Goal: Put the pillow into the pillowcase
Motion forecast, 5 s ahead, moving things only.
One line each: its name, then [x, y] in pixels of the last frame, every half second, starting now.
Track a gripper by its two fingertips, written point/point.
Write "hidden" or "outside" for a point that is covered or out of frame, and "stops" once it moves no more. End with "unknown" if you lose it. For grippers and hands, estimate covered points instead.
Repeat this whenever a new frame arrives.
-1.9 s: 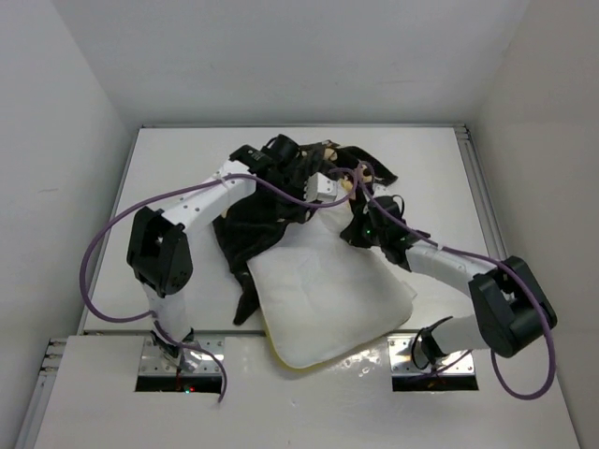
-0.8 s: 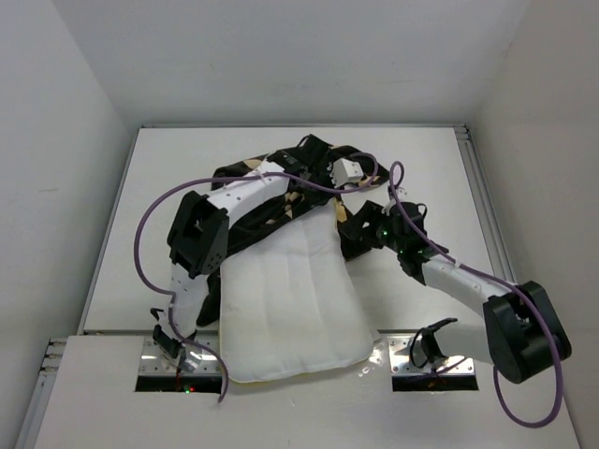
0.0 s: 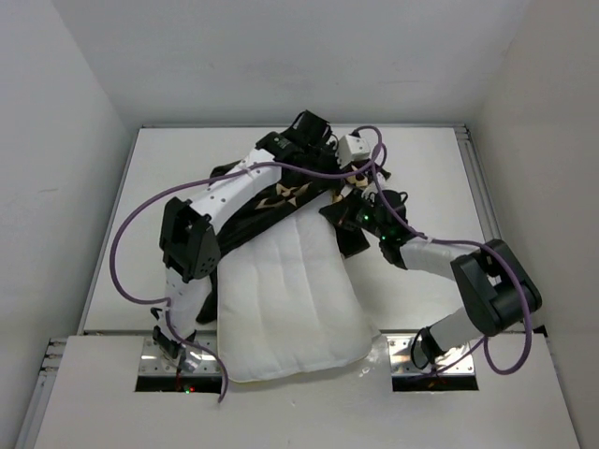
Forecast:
white pillow with yellow trim: [287, 294] [300, 280] [311, 274] [313, 275] [313, 275] [313, 275] [306, 214] [294, 133] [296, 74] [296, 45] [295, 45]
black pillowcase with beige flowers: [283, 202] [291, 197] [299, 190] [301, 187] [301, 187] [301, 187] [308, 162] [310, 141] [298, 135] [297, 132] [297, 138]
robot's left gripper: [340, 185]/[340, 185] [348, 202]/[348, 202] [333, 215]/[333, 218] [320, 210]/[320, 210] [228, 250]/[237, 272] [236, 269]/[240, 278] [245, 208]/[245, 208] [212, 144]/[212, 144] [184, 71]/[184, 71] [174, 60]/[174, 60] [161, 61]/[161, 61]
robot's right gripper: [322, 209]/[322, 209] [336, 182]/[336, 182] [344, 204]/[365, 212] [383, 230]/[393, 233] [373, 235]/[392, 241] [365, 233]/[366, 233] [357, 176]/[357, 176] [378, 134]/[378, 134] [394, 93]/[394, 93] [410, 78]/[410, 78] [408, 85]/[408, 85]

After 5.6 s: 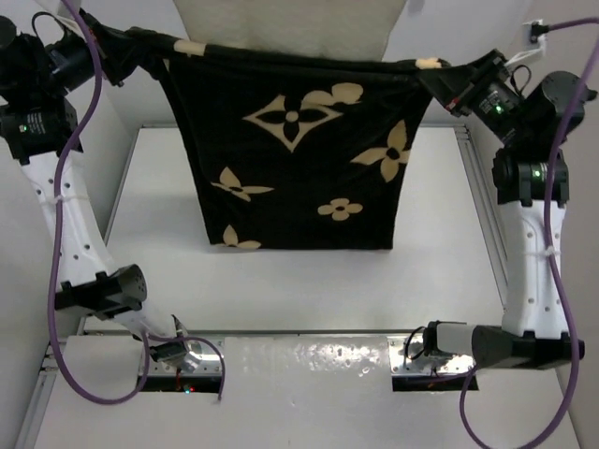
white pillow with yellow trim: [294, 45] [299, 42] [304, 54] [303, 55] [306, 62] [316, 90] [327, 90] [327, 92] [323, 90] [312, 109] [307, 99]
black pillowcase with beige flowers: [296, 145] [293, 140] [298, 152] [300, 146] [304, 142] [316, 166] [329, 151] [329, 144] [324, 138] [317, 156] [310, 138]
robot's left gripper: [143, 38]/[143, 38] [141, 27]/[141, 27] [134, 24]/[134, 24] [153, 46]/[153, 46] [154, 47]/[154, 47] [162, 59]/[162, 59] [178, 64]/[178, 64] [177, 58]/[177, 58] [167, 49]/[167, 49] [126, 24]/[126, 24] [132, 23]/[132, 23]
robot's right gripper: [423, 69]/[423, 69] [428, 61]/[428, 61] [438, 66]/[438, 66] [432, 55]/[432, 55] [441, 58]/[441, 58] [453, 62]/[453, 62] [454, 70]/[454, 70] [449, 80]/[449, 80] [468, 58]/[468, 58] outside [462, 27]/[462, 27]

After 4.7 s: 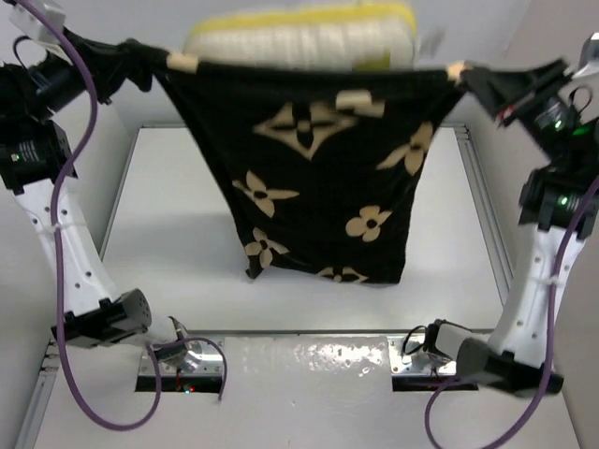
white pillow with yellow trim: [307, 117] [307, 93] [306, 99] [299, 139] [317, 155] [315, 163] [321, 153] [321, 105] [322, 99] [313, 95] [313, 120]
black pillowcase with beige flowers: [314, 165] [308, 129] [305, 133] [304, 201] [314, 235] [313, 242] [313, 214] [319, 156] [324, 145] [307, 145] [311, 158]
robot's left gripper: [132, 51]/[132, 51] [135, 36]/[135, 36] [132, 52]/[132, 52] [231, 194]/[231, 194] [205, 136]/[205, 136] [209, 139]/[209, 139] [180, 77]/[180, 77] [118, 17]/[118, 17] [157, 57]/[157, 57] [110, 30]/[110, 30] [105, 8]/[105, 8]
robot's right gripper: [468, 68]/[468, 68] [483, 41]/[483, 41] [473, 52]/[473, 52] [370, 173]/[370, 173] [410, 155]/[410, 155] [410, 156]/[410, 156] [440, 119]/[440, 119] [497, 48]/[497, 48] [463, 65]/[463, 65] [480, 71]/[480, 71] [499, 29]/[499, 29]

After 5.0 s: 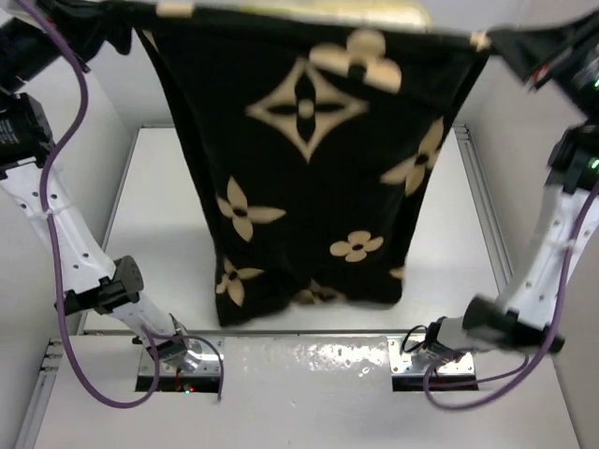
white pillow with yellow trim: [313, 122] [317, 115] [320, 112] hidden hidden hidden hidden hidden [303, 154] hidden hidden
black pillowcase with beige flowers: [311, 159] [316, 140] [322, 130] [320, 135] [319, 113] [314, 127] [308, 141] [303, 152] [299, 154] [304, 133] [309, 111]
robot's left gripper: [105, 8]/[105, 8] [100, 21]/[100, 21] outside outside outside outside [88, 11]/[88, 11] [106, 42]/[106, 42] [106, 44]/[106, 44] [112, 39]/[112, 39] outside
robot's right gripper: [499, 29]/[499, 29] [510, 37]/[510, 37] [517, 34]/[517, 34] outside outside [517, 6]/[517, 6] [500, 38]/[500, 38] [456, 68]/[456, 68] [438, 61]/[438, 61] [413, 46]/[413, 46] outside

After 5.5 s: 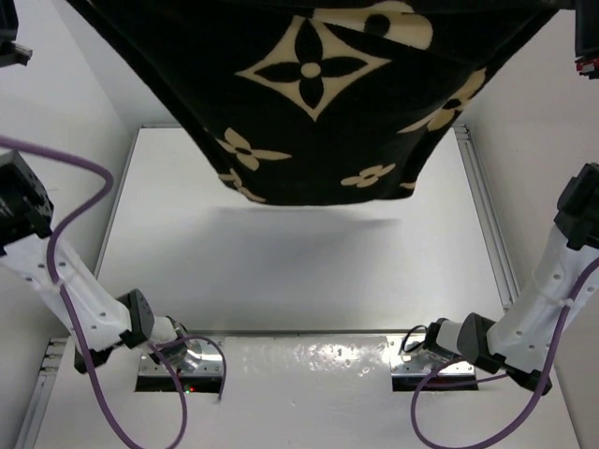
black pillowcase with beige flowers: [314, 89] [307, 133] [300, 171] [292, 199] [285, 198] [285, 198] [285, 200] [284, 194] [286, 159] [287, 201] [290, 234]
robot's left gripper: outside outside [123, 19]/[123, 19] [177, 92]/[177, 92] [143, 105]/[173, 109] [219, 186]/[234, 202] [243, 222]/[258, 233] [254, 228]/[254, 228] [221, 107]/[221, 108] [206, 236]/[214, 263] [189, 180]/[197, 186]
robot's right gripper: outside outside [425, 22]/[425, 22] [379, 84]/[386, 94] [389, 114]/[409, 132] [374, 199]/[395, 211] [352, 221]/[368, 228] [346, 221]/[346, 221] [366, 107]/[367, 107] [347, 267]/[369, 257] [358, 177]/[362, 177]

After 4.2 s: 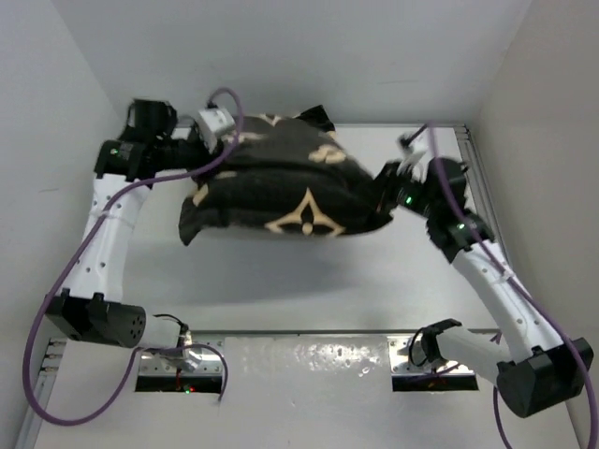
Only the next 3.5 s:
black pillowcase with beige flowers: [285, 178] [288, 217] [290, 234] [291, 236] [300, 235] [303, 232] stops
robot's left gripper: [226, 168]/[227, 168] [187, 216]/[200, 247] [187, 174]/[206, 180] [219, 167]/[236, 171] [228, 167]/[245, 171] [205, 140]/[226, 144] [80, 148]/[112, 142] [87, 189]/[119, 180]
robot's right gripper: [354, 190]/[354, 190] [354, 245]/[379, 235] [347, 147]/[366, 156] [334, 186]/[335, 187] [357, 186]/[360, 190] [365, 172]/[385, 187] [445, 160]/[472, 178] [439, 183]/[462, 202]

